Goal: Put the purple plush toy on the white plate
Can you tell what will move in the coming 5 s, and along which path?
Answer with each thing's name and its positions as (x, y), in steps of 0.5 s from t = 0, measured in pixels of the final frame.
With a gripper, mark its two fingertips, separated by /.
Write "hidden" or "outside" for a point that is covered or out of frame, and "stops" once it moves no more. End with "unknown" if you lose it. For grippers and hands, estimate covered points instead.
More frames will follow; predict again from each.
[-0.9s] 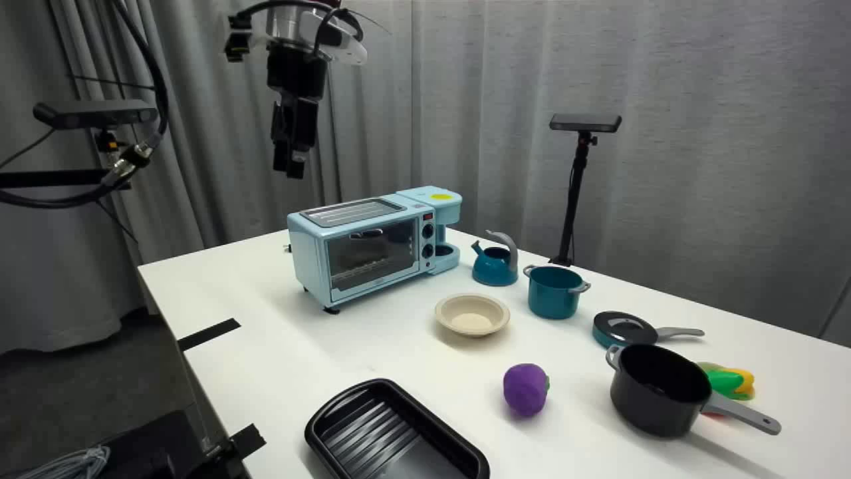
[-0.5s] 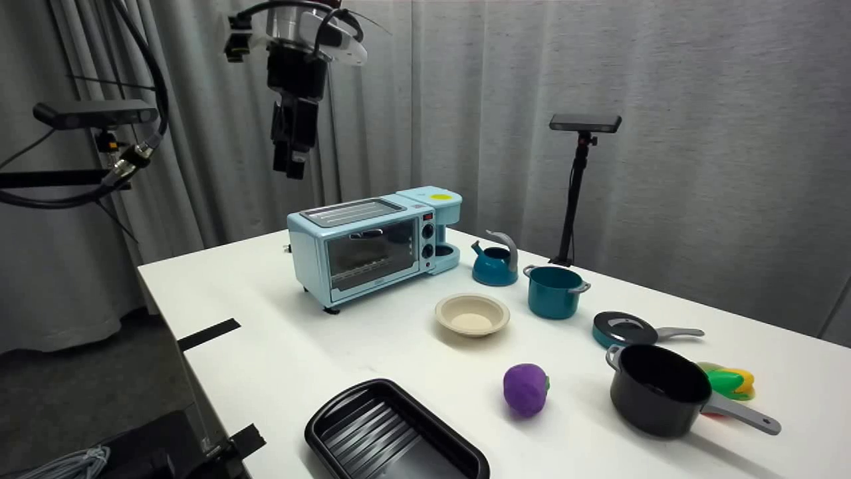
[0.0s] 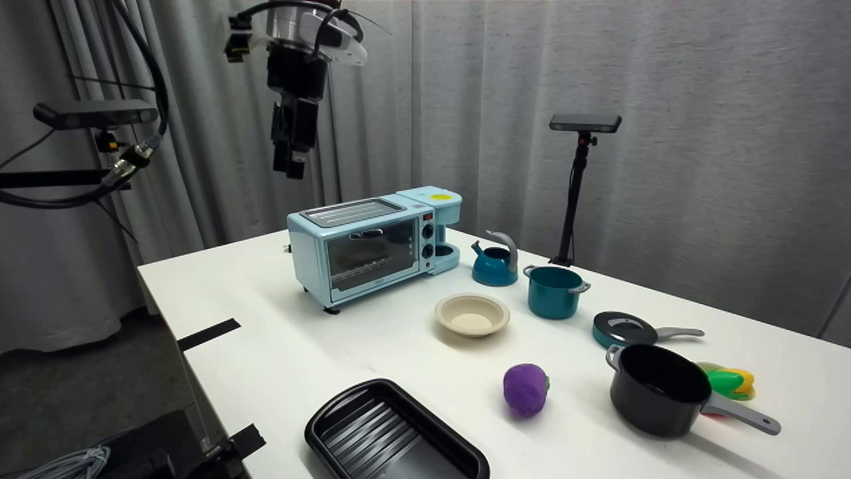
purple plush toy: (525, 390) (525, 390) (525, 390) (525, 390) (525, 390) (525, 390) (524, 389) (520, 387) (517, 386) (526, 365) (550, 324)
gripper: (296, 177)/(283, 171) (297, 177)/(284, 171) (321, 187)/(305, 181) (368, 200)/(347, 191) (423, 215)/(398, 203) (473, 258)/(447, 242) (512, 310)/(485, 289) (537, 365)/(508, 341) (527, 392)/(499, 367) (517, 390)/(504, 379) (541, 363)/(536, 358)

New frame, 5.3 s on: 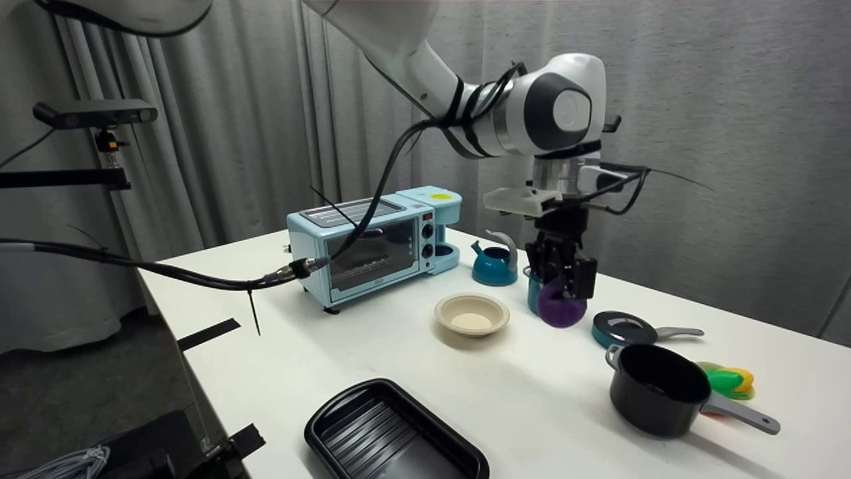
purple plush toy: (562, 302) (501, 241) (471, 257) (483, 276) (491, 293) (488, 305) (487, 313) stops
gripper: (557, 314)/(551, 310) (499, 248)/(494, 246) (462, 263)/(457, 261) (482, 284)/(477, 281) (489, 298)/(484, 295) (486, 310)/(481, 307) (484, 319)/(479, 316) (489, 318)/(469, 306) (492, 312)/(466, 297) (493, 302)/(467, 287) (493, 293)/(466, 278)

